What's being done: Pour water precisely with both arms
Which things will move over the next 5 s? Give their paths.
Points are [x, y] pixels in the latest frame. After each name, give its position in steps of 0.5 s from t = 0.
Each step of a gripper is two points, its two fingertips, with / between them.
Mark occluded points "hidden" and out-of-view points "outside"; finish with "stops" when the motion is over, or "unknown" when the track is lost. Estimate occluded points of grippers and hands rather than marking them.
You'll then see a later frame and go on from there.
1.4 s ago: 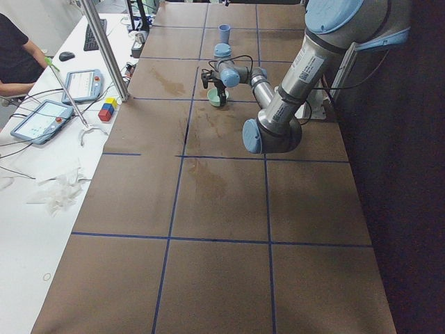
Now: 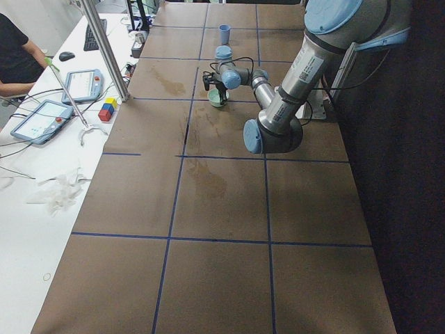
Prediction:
light green bowl: [217, 98] [216, 100] [216, 101] [215, 106] [214, 124] [215, 145] [217, 165] [217, 183] [218, 189] stops
robot's left gripper: [223, 105]/[222, 102] [222, 100]/[222, 99] [221, 103]/[221, 103] [219, 114]/[219, 113] [217, 131]/[217, 130] [217, 153]/[217, 152] [218, 174]/[218, 173] [216, 189]/[216, 188] [216, 197]/[216, 196] [215, 200]/[216, 194] [206, 200]/[209, 181]

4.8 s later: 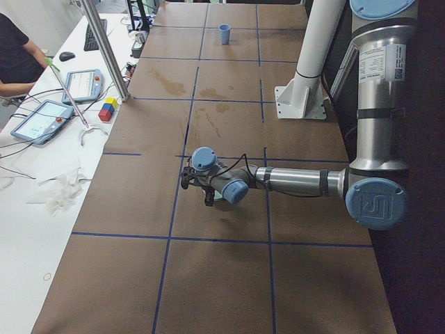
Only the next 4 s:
robot's left gripper: [212, 202]/[214, 186] [198, 197]/[202, 176] [191, 209]/[198, 187] [202, 230]/[208, 205] [224, 242]/[228, 216] [224, 240]/[228, 214] [227, 240]/[230, 214] stops
robot's right gripper: [231, 0]/outside [233, 3]/outside [235, 2]/outside [237, 2]/outside stops

